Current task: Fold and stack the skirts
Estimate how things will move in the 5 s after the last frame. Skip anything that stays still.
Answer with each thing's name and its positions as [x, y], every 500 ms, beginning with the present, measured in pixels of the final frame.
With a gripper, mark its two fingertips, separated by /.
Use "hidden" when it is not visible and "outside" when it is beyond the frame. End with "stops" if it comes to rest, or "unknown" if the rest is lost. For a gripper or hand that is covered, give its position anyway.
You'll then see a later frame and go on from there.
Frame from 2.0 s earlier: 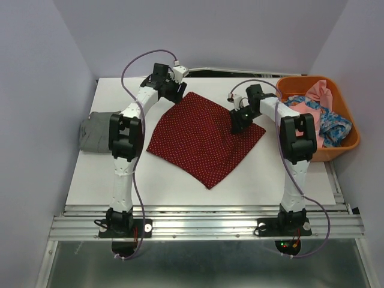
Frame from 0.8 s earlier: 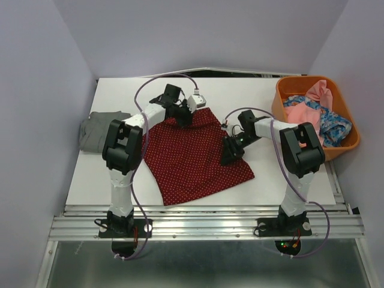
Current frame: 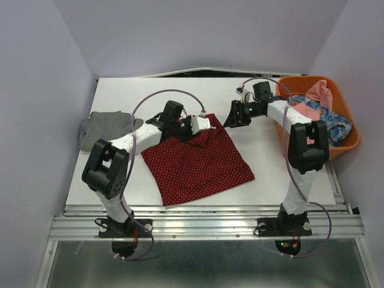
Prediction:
red polka-dot skirt: [196, 163] [195, 162] [194, 161] [194, 158] [194, 154] [194, 154] [194, 154] [195, 156] [196, 161] stops
robot's left gripper: [193, 130]/[195, 137] [204, 123]/[205, 131] [207, 134]/[207, 134] [201, 124]/[201, 124] [201, 88]/[201, 88] [185, 76]/[195, 85] [159, 100]/[168, 106] [167, 128]/[172, 131] [186, 122]/[191, 127] [163, 98]/[169, 105] [163, 104]/[168, 111]
robot's right gripper: [223, 126]/[229, 127] [224, 137]/[230, 137] [222, 148]/[227, 147] [223, 149]/[228, 148] [223, 150]/[228, 149] [224, 151]/[230, 150] [220, 135]/[227, 132] [224, 148]/[229, 144] [228, 159]/[234, 155] [232, 110]/[239, 104] [231, 116]/[237, 109]

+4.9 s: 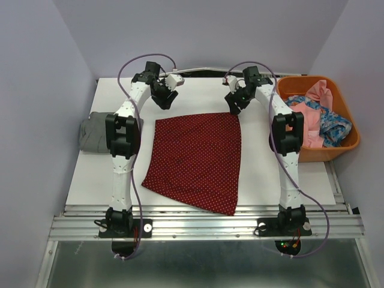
red polka-dot skirt: [196, 161] [196, 161] [197, 156] [198, 143] [197, 126] [195, 123] [192, 127] [190, 131] [187, 135] [188, 135] [195, 128]
robot's left gripper: [164, 102]/[169, 109] [160, 116]/[164, 121] [161, 120]/[161, 120] [164, 101]/[164, 101] [159, 80]/[159, 80] [155, 118]/[155, 118] [153, 127]/[153, 127] [147, 114]/[147, 114] [143, 135]/[146, 143] [146, 120]/[149, 125] [149, 131]/[152, 134]
robot's right gripper: [231, 113]/[237, 106] [232, 117]/[235, 113] [234, 113]/[234, 113] [237, 93]/[237, 93] [241, 74]/[241, 74] [233, 117]/[233, 117] [229, 135]/[229, 135] [226, 121]/[226, 121] [219, 158]/[226, 147] [210, 141]/[216, 134] [216, 133]/[223, 128]

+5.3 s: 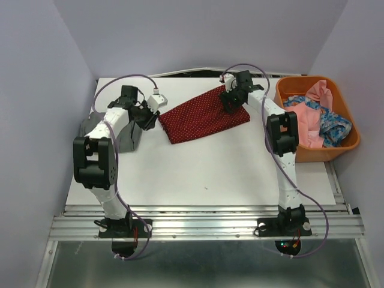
red polka-dot skirt: [206, 116] [207, 116] [208, 121] [208, 125] [209, 125] [212, 125] [213, 124] [214, 124] [213, 125] [210, 130] [207, 135]
robot's left gripper: [151, 123]/[154, 127] [162, 103]/[165, 105] [168, 132]/[169, 135] [160, 132]/[169, 147] [155, 129]/[161, 147] [166, 143]/[167, 161] [184, 138]/[181, 155] [193, 136]/[190, 151] [190, 149]/[190, 149] [188, 154]/[188, 154] [186, 164]/[186, 164]
robot's right gripper: [225, 111]/[234, 103] [223, 106]/[235, 99] [229, 115]/[241, 110] [212, 135]/[220, 131] [199, 150]/[205, 145] [205, 149]/[211, 141] [199, 143]/[205, 137] [198, 142]/[204, 137] [198, 142]/[204, 136] [214, 110]/[226, 104] [210, 116]/[221, 110]

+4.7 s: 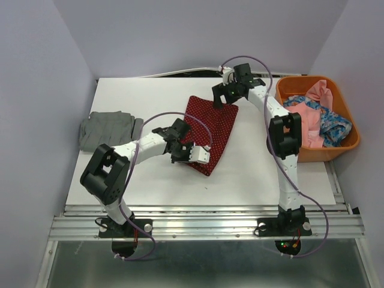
red polka-dot skirt: [208, 133] [206, 137] [206, 136] [207, 137] [205, 141] [201, 147] [199, 150] [199, 148] [200, 145] [200, 141] [200, 139]
robot's left gripper: [186, 161]/[186, 161] [188, 159]/[188, 159] [189, 157]/[189, 157] [189, 159]/[189, 159] [188, 160]/[188, 160] [193, 148]/[193, 148] [192, 150]/[192, 151] [192, 143]/[192, 143] [195, 130]/[195, 130] [196, 126]/[197, 126] [195, 115]/[198, 122]
robot's right gripper: [213, 107]/[225, 100] [211, 118]/[221, 112] [212, 117]/[222, 111] [208, 114]/[220, 107] [206, 121]/[212, 116] [200, 144]/[204, 138] [199, 124]/[208, 116] [203, 124]/[206, 122] [201, 127]/[203, 125] [201, 127]/[203, 126] [199, 126]/[204, 123]

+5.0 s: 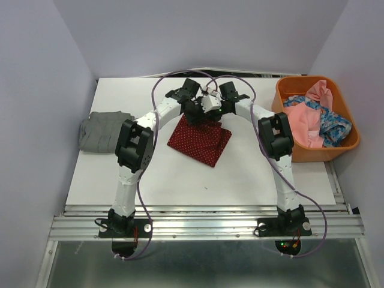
red polka-dot skirt: [200, 139] [200, 139] [200, 139] [200, 139] [200, 139] [201, 139] [203, 140] [212, 145] stops
robot's left gripper: [195, 115]/[198, 122] [180, 90]/[187, 99] [188, 114]/[192, 117] [197, 119]/[199, 120] [189, 116]/[193, 116] [159, 93]/[175, 99] [136, 96]/[153, 97] [140, 113]/[156, 113] [143, 125]/[158, 122] [155, 132]/[170, 129] [158, 137]/[173, 134]
robot's right gripper: [199, 126]/[204, 123] [212, 100]/[223, 95] [207, 116]/[211, 114] [211, 127]/[214, 125] [217, 130]/[218, 130] [207, 118]/[216, 113] [181, 139]/[186, 134] [198, 153]/[201, 146] [184, 122]/[190, 119] [189, 130]/[195, 129] [188, 136]/[193, 134]

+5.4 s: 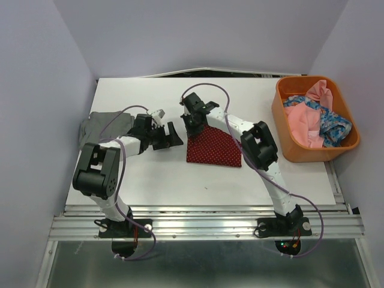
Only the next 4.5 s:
red polka-dot skirt: [214, 145] [212, 144] [211, 144] [198, 141] [176, 136] [153, 130] [133, 122] [117, 116] [116, 125] [116, 127]
robot's left gripper: [170, 145]/[183, 143] [183, 145]/[193, 142] [188, 142]/[198, 137] [194, 141]/[200, 138] [182, 136]/[182, 136] [142, 126]/[143, 126] [121, 115]/[122, 115] [108, 111]/[109, 111] [104, 124]/[105, 124] [94, 125]/[104, 125]
robot's right gripper: [189, 136]/[189, 136] [187, 133]/[187, 133] [189, 130]/[189, 130] [189, 125]/[189, 125] [195, 111]/[210, 112] [207, 113]/[223, 114] stops

